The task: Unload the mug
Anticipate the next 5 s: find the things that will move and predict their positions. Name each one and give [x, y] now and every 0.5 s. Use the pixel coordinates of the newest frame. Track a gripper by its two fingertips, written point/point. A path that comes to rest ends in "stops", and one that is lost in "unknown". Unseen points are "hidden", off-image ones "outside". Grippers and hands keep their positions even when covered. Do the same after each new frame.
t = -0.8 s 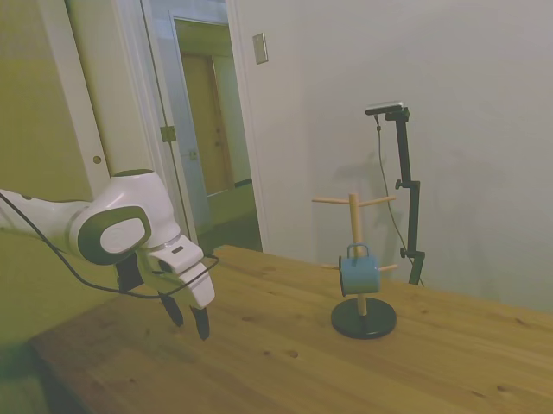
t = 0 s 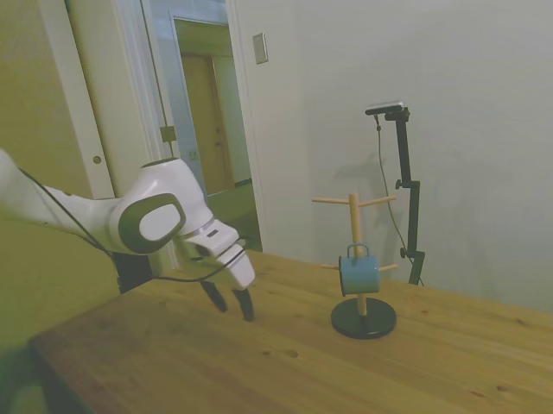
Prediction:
blue mug: [359, 273] [359, 273] [359, 273] [359, 273] [359, 273] [360, 273] [361, 273] [362, 273] [356, 272] [349, 271] [334, 275]
gripper: [248, 318]/[223, 309] [294, 289]/[274, 286] [317, 272]/[304, 272] [338, 280]/[327, 278] [359, 279]/[348, 275] [371, 285]/[359, 280] [373, 284]/[365, 280] [370, 282]/[367, 280] [365, 279]/[365, 279] [357, 275]/[357, 275] [347, 283]/[347, 283]

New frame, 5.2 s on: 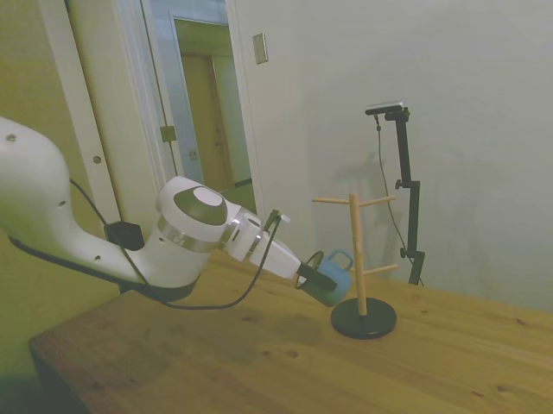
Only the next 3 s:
blue mug: [326, 279] [257, 264] [232, 266] [237, 289] [239, 310] [237, 313] [237, 315]
gripper: [333, 285]/[333, 285] [265, 268]/[265, 268] [243, 271]/[243, 271] [248, 294]/[248, 294] [250, 312]/[250, 312] [249, 317]/[249, 317] [248, 318]/[248, 318]

